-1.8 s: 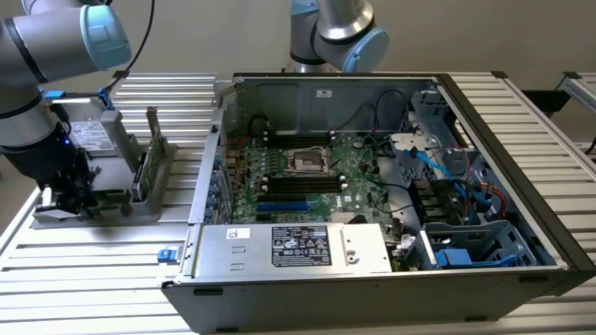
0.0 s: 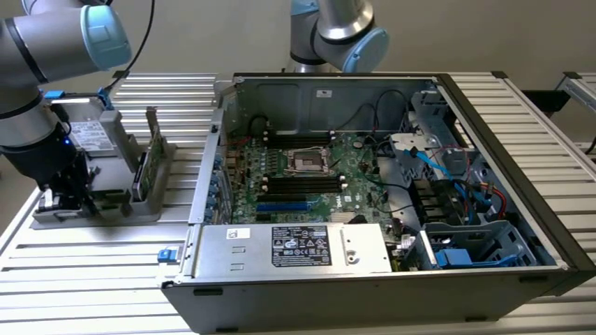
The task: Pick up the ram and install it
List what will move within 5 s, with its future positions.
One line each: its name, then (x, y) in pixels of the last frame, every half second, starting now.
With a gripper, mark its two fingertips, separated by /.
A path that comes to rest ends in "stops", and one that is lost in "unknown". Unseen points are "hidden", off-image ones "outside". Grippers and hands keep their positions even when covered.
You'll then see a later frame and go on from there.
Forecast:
green RAM stick: (82, 212) (82, 212) (82, 211) (81, 210) (81, 208) (80, 206) (79, 204) (78, 202) (76, 200) (73, 195) (73, 188)
gripper: (86, 211)/(85, 213) (86, 211)/(85, 213) (86, 211)/(85, 212) (85, 210)/(85, 211) (85, 208)/(84, 210) (84, 206)/(83, 208) (83, 205)/(83, 206) (82, 203)/(82, 205) (81, 200)/(80, 202) (80, 195)/(79, 197) (79, 188)/(78, 190)

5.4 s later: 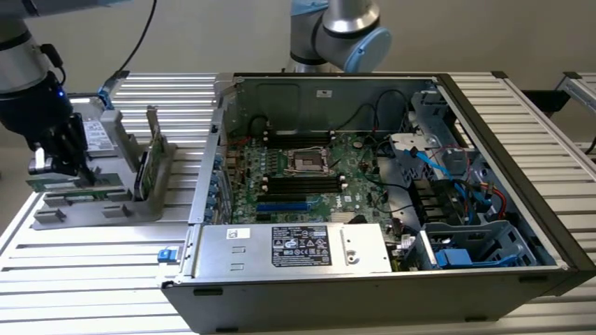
green RAM stick: (75, 181) (86, 173) (97, 165) (107, 156) (118, 148) (130, 140) (144, 131) (157, 122) (173, 119) (190, 118) (208, 119)
gripper: (86, 180)/(85, 182) (97, 172)/(96, 174) (108, 164)/(107, 166) (120, 155)/(119, 157) (132, 146)/(131, 148) (144, 137)/(144, 138) (158, 127)/(158, 129) (173, 118)/(172, 120) (189, 116)/(189, 118) (205, 116)/(205, 118) (222, 116)/(222, 118)

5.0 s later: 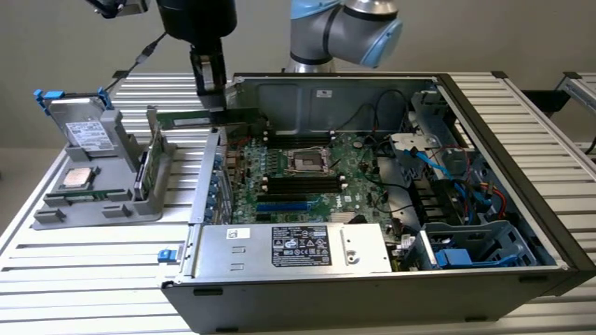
green RAM stick: (208, 119) (225, 119) (240, 118) (254, 117) (268, 116) (282, 116) (295, 117) (305, 119) (310, 122) (312, 124) (314, 127)
gripper: (222, 116)/(222, 118) (238, 117)/(239, 118) (255, 116)/(255, 118) (270, 114)/(271, 116) (281, 113)/(281, 115) (295, 114)/(295, 115) (307, 114)/(308, 116) (316, 116)/(317, 118) (321, 121)/(322, 123) (324, 125)/(324, 127) (324, 126)/(324, 127)

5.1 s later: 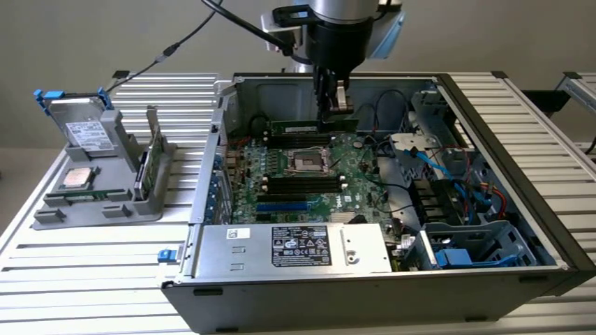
green RAM stick: (314, 128) (313, 126) (313, 125) (313, 125) (312, 126) (312, 126) (310, 129) (307, 133) (305, 137) (304, 141) (304, 143)
gripper: (324, 126)/(324, 127) (322, 124)/(323, 125) (322, 123)/(323, 124) (322, 123)/(323, 124) (322, 123)/(323, 124) (322, 124)/(323, 125) (320, 128)/(321, 129) (316, 132)/(317, 133) (313, 135)/(314, 137) (313, 139)/(313, 141) (312, 142)/(313, 144)

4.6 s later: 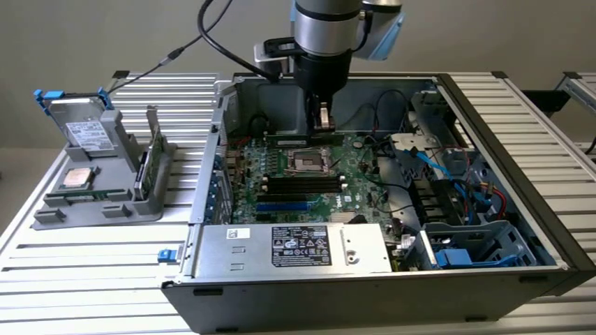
green RAM stick: (304, 141) (304, 143) (304, 146) (304, 149) (304, 152) (304, 156) (304, 160) (304, 163) (304, 167) (303, 170) (303, 174)
gripper: (313, 140)/(313, 141) (312, 143)/(313, 144) (312, 146)/(312, 147) (312, 148)/(312, 150) (312, 152)/(313, 153) (313, 155)/(314, 157) (313, 159)/(314, 160) (313, 162)/(313, 164) (312, 166)/(312, 167) (311, 168)/(311, 170) (310, 174)/(311, 176)

